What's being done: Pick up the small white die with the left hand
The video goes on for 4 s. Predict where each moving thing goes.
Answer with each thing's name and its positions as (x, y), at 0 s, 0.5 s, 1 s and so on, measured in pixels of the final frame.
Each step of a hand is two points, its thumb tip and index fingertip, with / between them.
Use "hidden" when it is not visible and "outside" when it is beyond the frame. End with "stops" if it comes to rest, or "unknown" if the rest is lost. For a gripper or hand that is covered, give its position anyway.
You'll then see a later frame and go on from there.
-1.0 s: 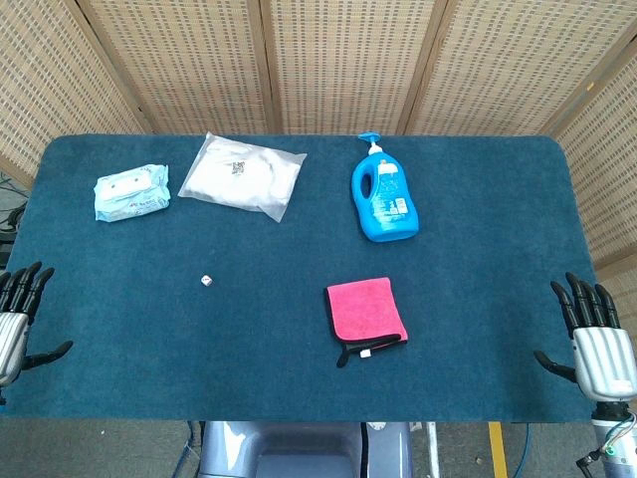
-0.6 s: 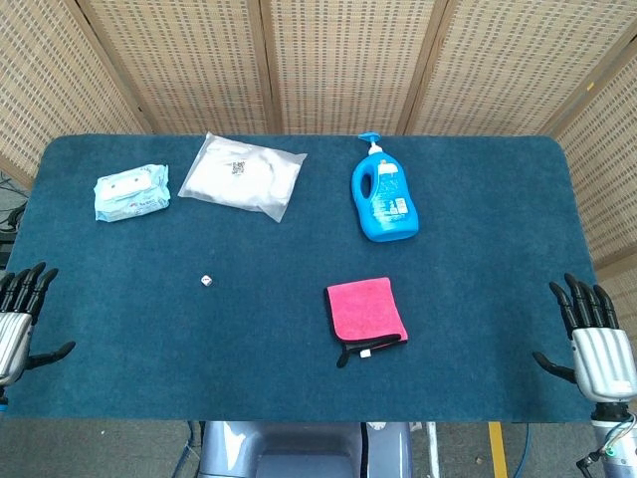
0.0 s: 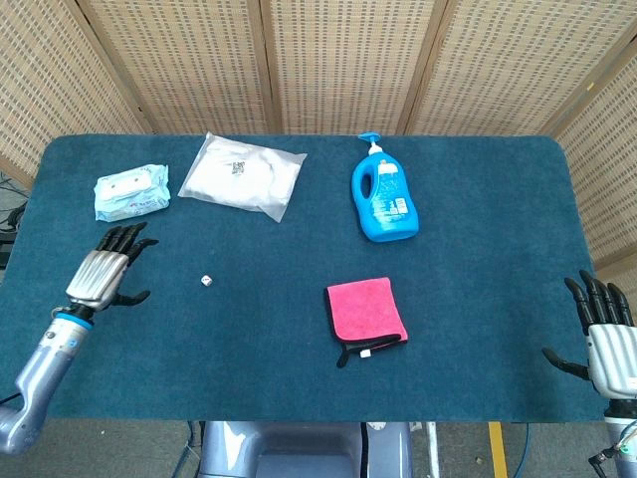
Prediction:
small white die: (206, 281) (206, 281) (206, 281) (206, 281) (206, 279) (198, 268) (184, 239) (211, 275) (222, 355)
left hand: (149, 292)/(157, 241) (186, 280)/(191, 256) (193, 291)/(200, 269) (204, 287)/(211, 269) (207, 284)/(212, 271) (199, 274)/(201, 263) (186, 245)/(186, 234) (173, 237)/(172, 164) (110, 274)/(83, 197)

